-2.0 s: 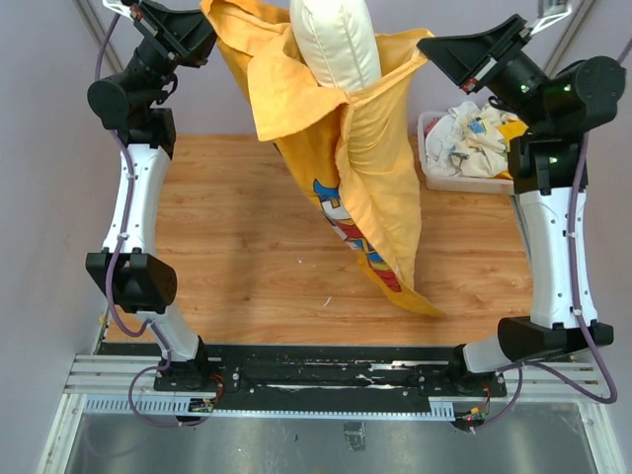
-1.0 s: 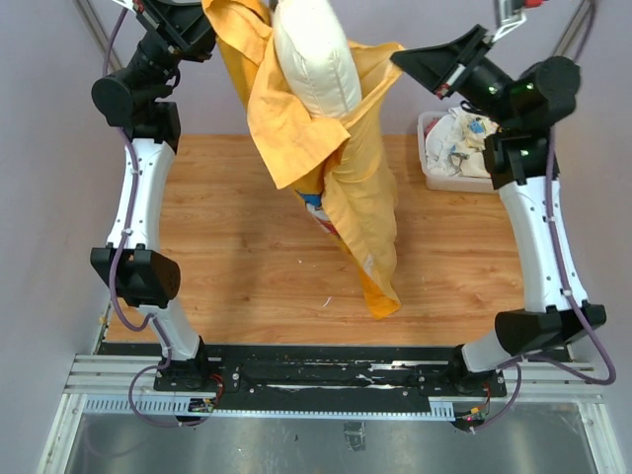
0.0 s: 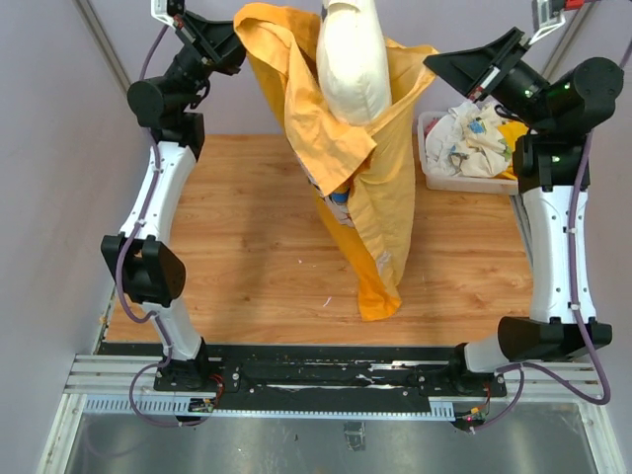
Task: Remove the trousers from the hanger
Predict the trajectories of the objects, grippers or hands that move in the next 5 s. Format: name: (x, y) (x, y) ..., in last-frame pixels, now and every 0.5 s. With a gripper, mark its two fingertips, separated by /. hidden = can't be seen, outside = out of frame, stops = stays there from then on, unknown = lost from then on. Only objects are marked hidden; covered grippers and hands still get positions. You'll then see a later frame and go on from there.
yellow Mickey Mouse pillowcase: (344, 140) (330, 139) (318, 142) (320, 157) (336, 158) (328, 139) (339, 149) (331, 125) (311, 155) (315, 152) (311, 145)
white pillow: (353, 104) (342, 108) (332, 113) (329, 125) (344, 135) (334, 122) hidden hidden hidden hidden hidden
robot's left gripper: (259, 21)/(259, 21) (292, 18)/(292, 18) (261, 15)/(261, 15) (253, 6)/(253, 6) (319, 19)/(319, 19) (250, 1)/(250, 1) (308, 6)/(308, 6) outside outside outside outside
robot's right gripper: (426, 57)/(426, 57) (367, 87)/(368, 87) (401, 69)/(401, 70) (421, 66)/(421, 66) (359, 86)/(359, 86) (430, 57)/(430, 57) (354, 83)/(354, 83) (448, 28)/(448, 28) (381, 50)/(381, 50) (405, 45)/(405, 45) (363, 56)/(363, 56)

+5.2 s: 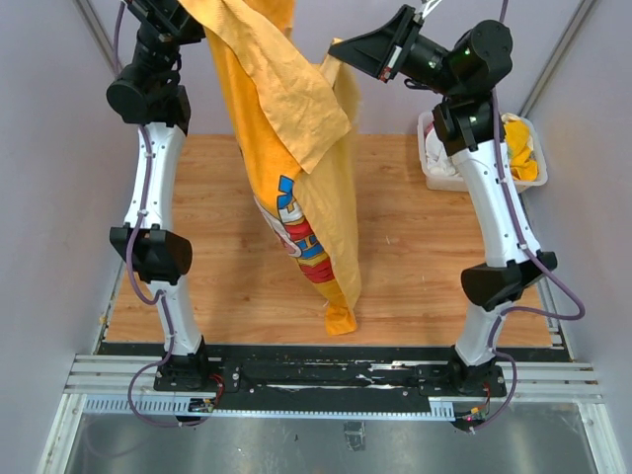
yellow Mickey Mouse pillowcase: (294, 143) (290, 137) (286, 130) (288, 141) (300, 153) (334, 167) (363, 188) (367, 223) (357, 247) (352, 252) (352, 252)
robot's left gripper: outside outside outside outside outside outside (361, 38)/(361, 38) (401, 97)/(401, 97) (414, 138)/(410, 127) (388, 140)/(389, 125) (314, 203)/(327, 195)
robot's right gripper: (332, 47)/(332, 47) (355, 51)/(355, 51) (336, 54)/(336, 54) (364, 57)/(364, 57) (419, 71)/(419, 71) (437, 69)/(437, 69) (459, 107)/(459, 107) (468, 176)/(469, 177) (465, 212)/(473, 220) (465, 207)/(482, 221) (417, 237)/(434, 244)

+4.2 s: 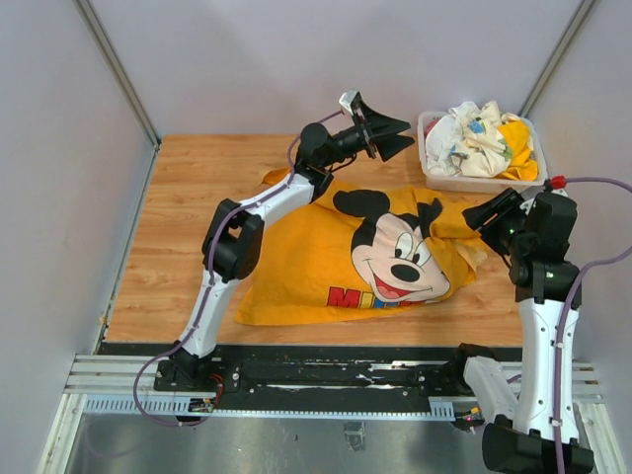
yellow Mickey Mouse pillowcase: (352, 253) (352, 252) (352, 251) (351, 248) (349, 242) (348, 239) (348, 238) (348, 237) (349, 235) stops
robot's left gripper: (412, 140)/(409, 125) (343, 148)/(348, 135) (290, 245)/(306, 236) (265, 291)/(280, 278) (252, 329)/(267, 309) (250, 331)/(261, 308) (254, 308)/(262, 286) (258, 292)/(260, 286) (259, 276)/(259, 276) (265, 267)/(265, 267) (266, 268)/(266, 268)
robot's right gripper: (467, 211)/(482, 225) (450, 213)/(467, 224) (406, 257)/(425, 263) (386, 262)/(404, 266) (372, 248)/(389, 252) (370, 245)/(387, 248) (370, 245)/(387, 248) (370, 246)/(387, 249) (383, 235)/(402, 236) (408, 290)/(432, 295) (433, 270)/(456, 281)

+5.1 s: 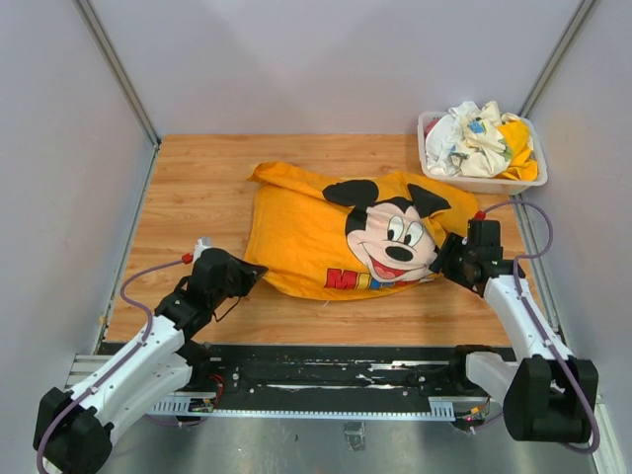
yellow Mickey Mouse pillowcase: (351, 233) (347, 231) (344, 230) (342, 228) (342, 227) (342, 227) (342, 227) (342, 227) (356, 215) (361, 211) (361, 211)
robot's left gripper: (265, 268)/(265, 268) (263, 255)/(263, 255) (250, 234)/(250, 234) (252, 254)/(252, 254) (254, 257)/(254, 257) (256, 257)/(256, 257) (255, 256)/(255, 256) (255, 258)/(255, 258) (247, 225)/(247, 225) (242, 199)/(242, 199) (242, 193)/(242, 193)
robot's right gripper: (433, 267)/(451, 276) (448, 230)/(449, 231) (428, 220)/(429, 220) (407, 258)/(408, 259) (405, 245)/(423, 251) (410, 295)/(422, 301) (416, 274)/(425, 283) (414, 267)/(415, 268) (439, 226)/(440, 227) (443, 212)/(444, 212) (444, 212)/(444, 213)

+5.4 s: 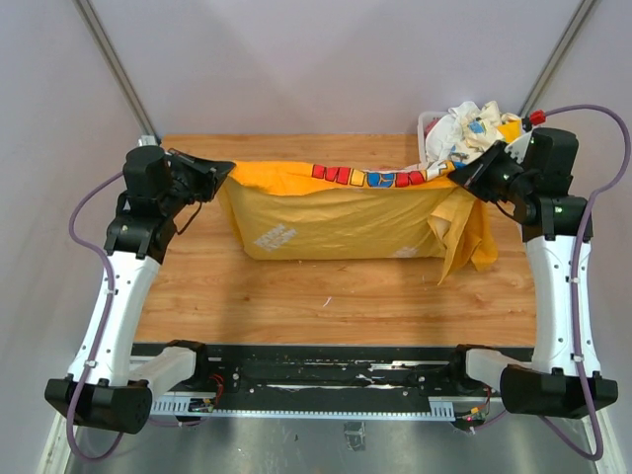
yellow Mickey Mouse pillowcase: (359, 210) (363, 199) (356, 169) (343, 169) (333, 204) (346, 194) (348, 170) (340, 164) (325, 148) (359, 148) (334, 151)
robot's left gripper: (232, 163)/(232, 163) (233, 150)/(233, 150) (213, 95)/(213, 95) (214, 103)/(214, 103) (224, 145)/(224, 145) (222, 117)/(222, 117) (210, 74)/(210, 74) (211, 71)/(211, 71) (202, 52)/(202, 52) (215, 50)/(215, 50) (215, 55)/(215, 55)
robot's right gripper: (451, 174)/(452, 175) (452, 161)/(453, 162) (446, 108)/(447, 109) (433, 122)/(433, 123) (418, 226)/(419, 227) (432, 119)/(432, 120) (427, 99)/(427, 99) (419, 83)/(420, 83) (413, 85)/(413, 85) (417, 51)/(417, 52) (409, 85)/(409, 86)

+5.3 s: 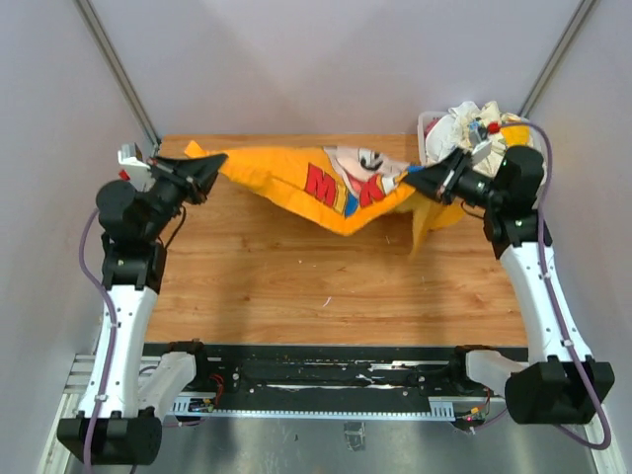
yellow Mickey Mouse pillowcase: (334, 184) (338, 185) (338, 185) (329, 169) (329, 164) (324, 129) (338, 201) (349, 257) (345, 250) (336, 234) (330, 222)
robot's left gripper: (225, 153)/(225, 153) (229, 138)/(229, 138) (223, 127)/(223, 127) (211, 60)/(211, 60) (218, 81)/(218, 81) (225, 38)/(225, 38) (229, 166)/(229, 166) (245, 235)/(245, 235) (252, 272)/(252, 272) (248, 264)/(248, 264) (236, 248)/(236, 248)
robot's right gripper: (401, 177)/(401, 177) (402, 146)/(402, 147) (390, 155)/(391, 156) (394, 74)/(394, 75) (386, 100)/(386, 101) (384, 63)/(384, 64) (382, 166)/(383, 167) (378, 272)/(378, 272) (379, 299)/(380, 299) (371, 254)/(372, 255) (371, 248)/(371, 248)

